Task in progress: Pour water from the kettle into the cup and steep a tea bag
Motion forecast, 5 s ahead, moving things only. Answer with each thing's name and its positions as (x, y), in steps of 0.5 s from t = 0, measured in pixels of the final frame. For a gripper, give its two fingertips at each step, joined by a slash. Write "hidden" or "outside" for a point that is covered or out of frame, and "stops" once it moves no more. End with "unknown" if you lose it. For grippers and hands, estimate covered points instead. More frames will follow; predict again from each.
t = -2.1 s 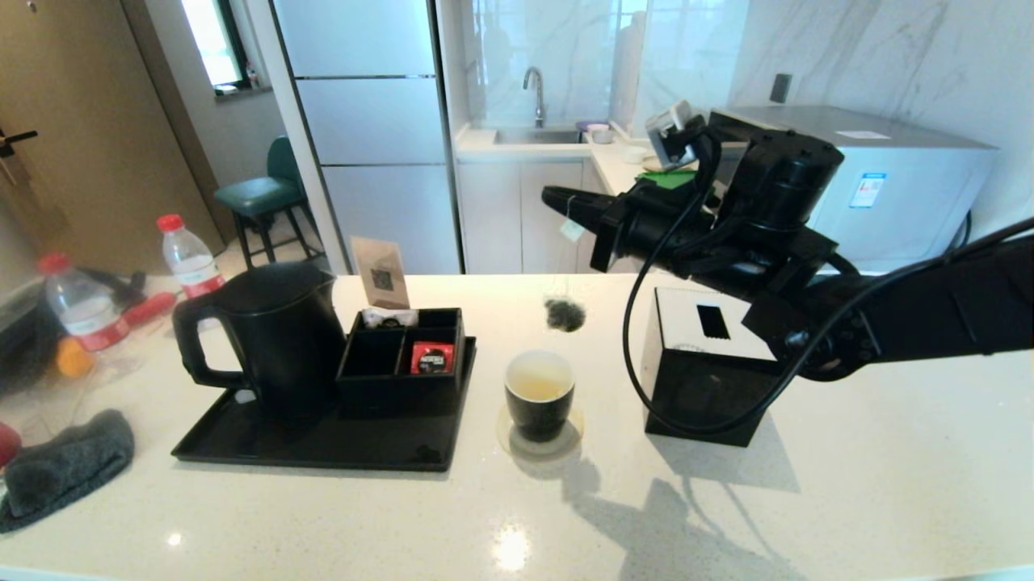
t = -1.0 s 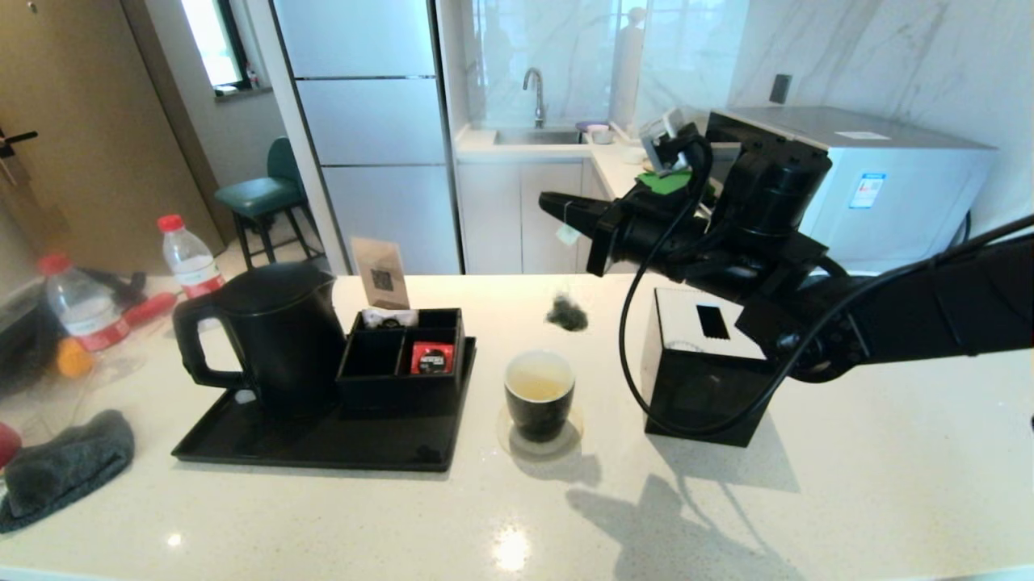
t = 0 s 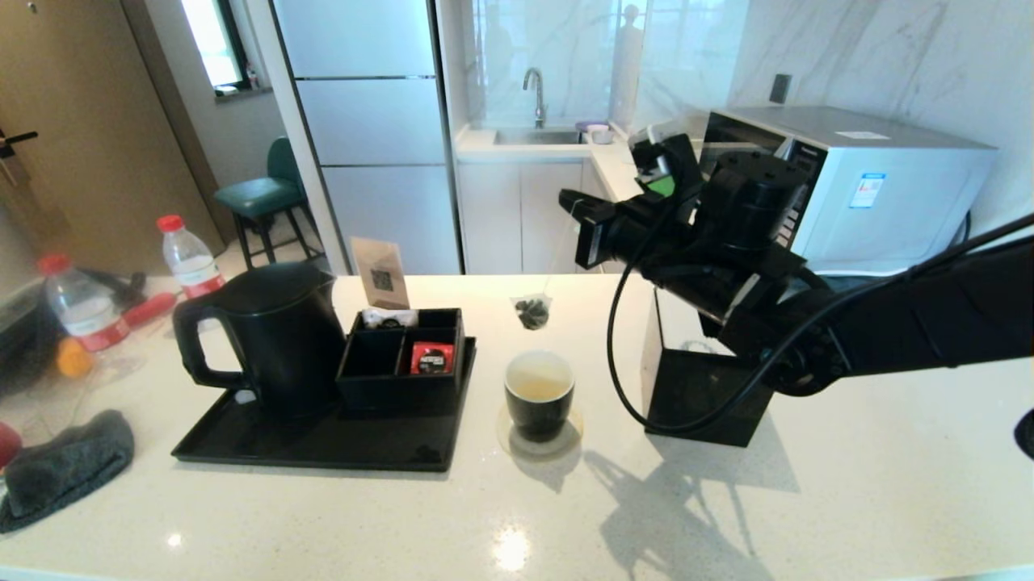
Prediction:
tea bag: (532, 311) (550, 330) (540, 358) (536, 376) (538, 386) (540, 396) (535, 387) (536, 389) (538, 394) (540, 394) (543, 382)
robot's right gripper: (562, 196)/(564, 196) (559, 217)/(560, 217) (531, 250)/(532, 250) (526, 284)/(528, 284) (526, 295)/(528, 295) (538, 312)/(539, 311) (535, 303)/(537, 303) (538, 251)/(540, 250) (542, 282)/(544, 282) (541, 314)/(542, 313) (541, 280)/(543, 279)

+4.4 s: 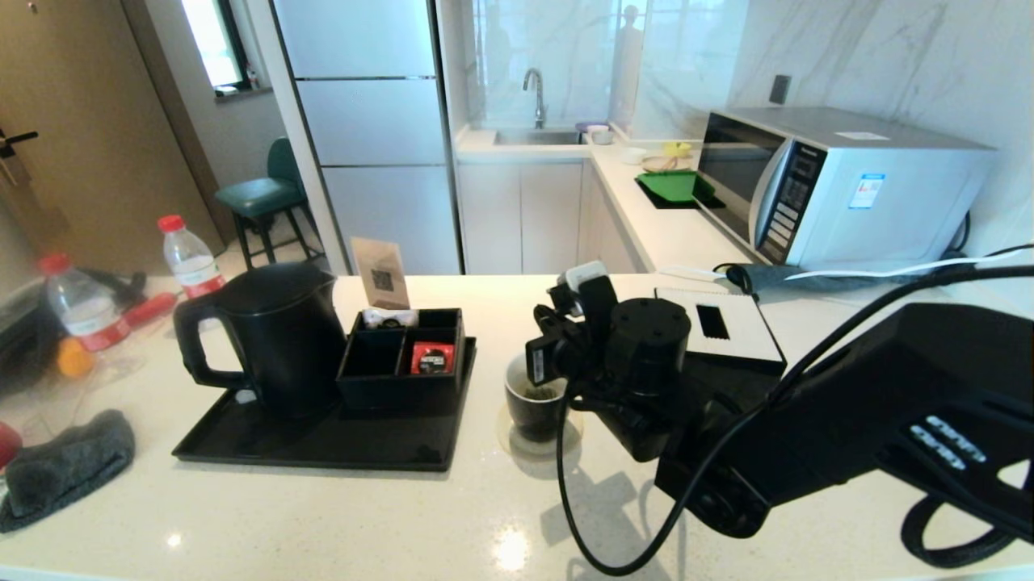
tea bag: (540, 397) (543, 384) (545, 372) (546, 367) (541, 393) (540, 396) (540, 376) (551, 366) (554, 381) (557, 376) (567, 371)
robot's right gripper: (541, 311)/(543, 311) (542, 295)/(543, 294) (541, 239)/(542, 239) (540, 267)/(541, 267) (544, 315)/(546, 314) (540, 312)/(542, 311) (548, 273)/(550, 273) (561, 262)/(563, 261) (584, 281)/(586, 281) (587, 275)/(589, 275) (588, 269)/(590, 268)

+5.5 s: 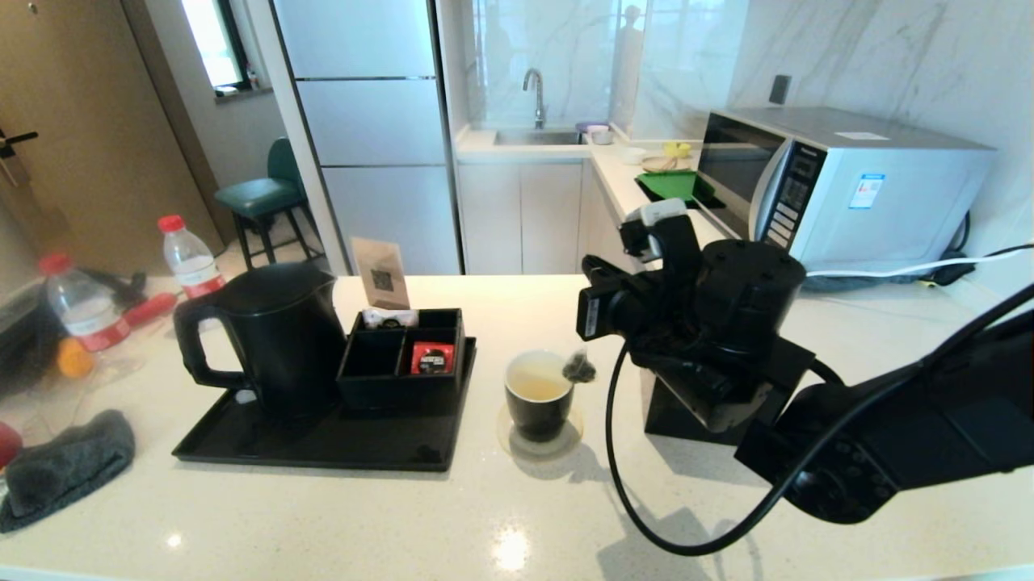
tea bag: (578, 368) (593, 352) (635, 305) (671, 300) (708, 295) (733, 295) (717, 316) (717, 318) (713, 307) (734, 300) (727, 308)
robot's right gripper: (590, 264)/(592, 263) (596, 255)/(598, 254) (648, 193)/(649, 193) (721, 146)/(723, 146) (750, 159)/(752, 159) (755, 185)/(757, 185) (752, 212)/(754, 212) (752, 215)/(754, 215) (751, 200)/(753, 200) (765, 197)/(767, 197) (762, 201)/(764, 201)

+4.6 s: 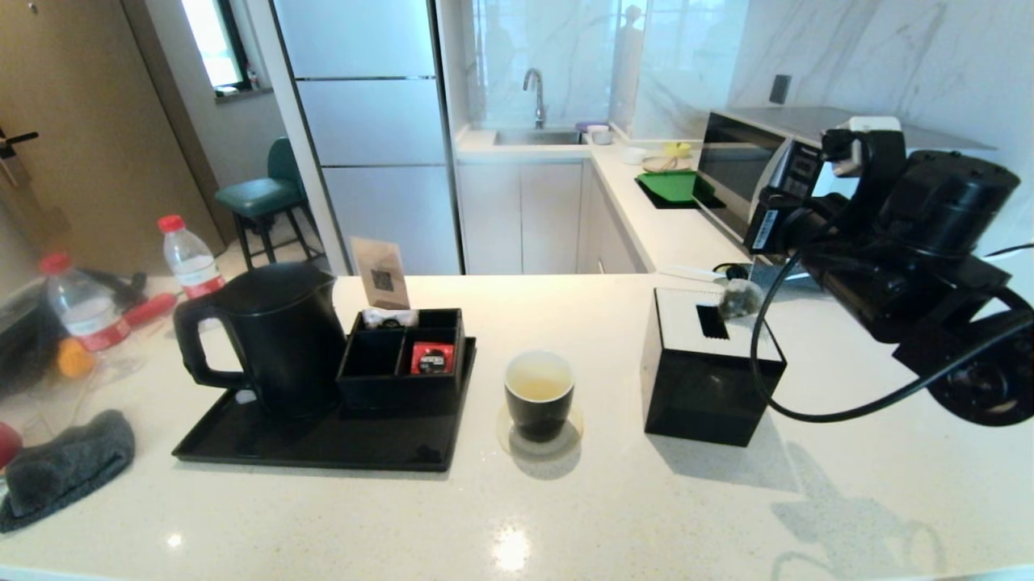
tea bag: (738, 299) (725, 310) (713, 320) (714, 324) (713, 324) (713, 320) (711, 353) (711, 364) (711, 370) (711, 374) hidden
robot's right gripper: (767, 197)/(769, 197) (757, 202)/(759, 202) (720, 216)/(721, 215) (719, 249)/(721, 249) (729, 246)/(730, 245) (735, 218)/(737, 218) (737, 247)/(739, 247) (736, 254)/(738, 254) (737, 258)/(738, 258) (737, 265)/(738, 265) (721, 262)/(767, 261)

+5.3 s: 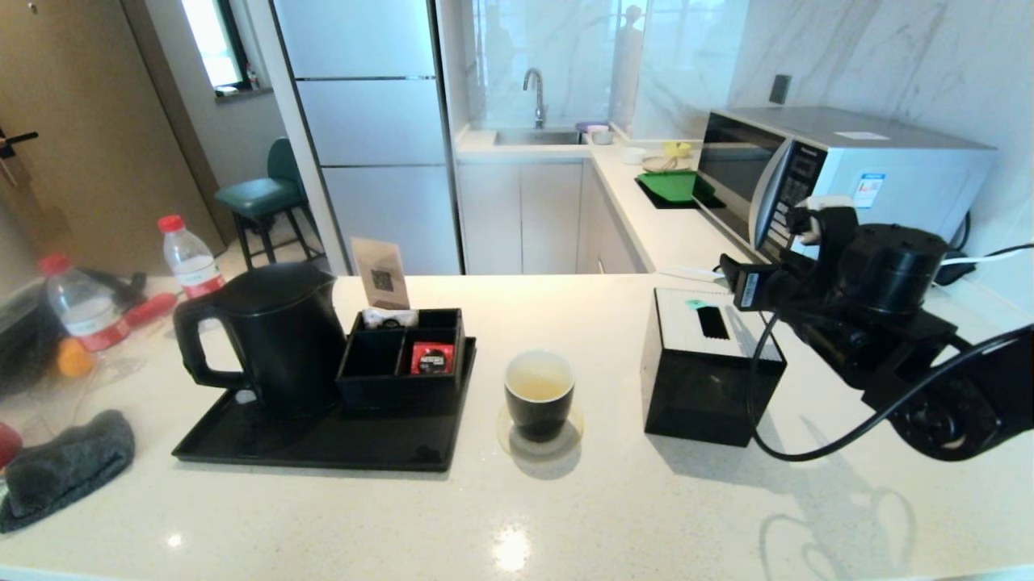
robot's right gripper: (728, 260)/(788, 258) (754, 268)/(831, 268) (772, 266)/(860, 266) (828, 285)/(929, 288) (856, 311)/(964, 315) (892, 327)/(966, 330) (941, 319)/(944, 319) (994, 347)/(997, 347) outside outside outside

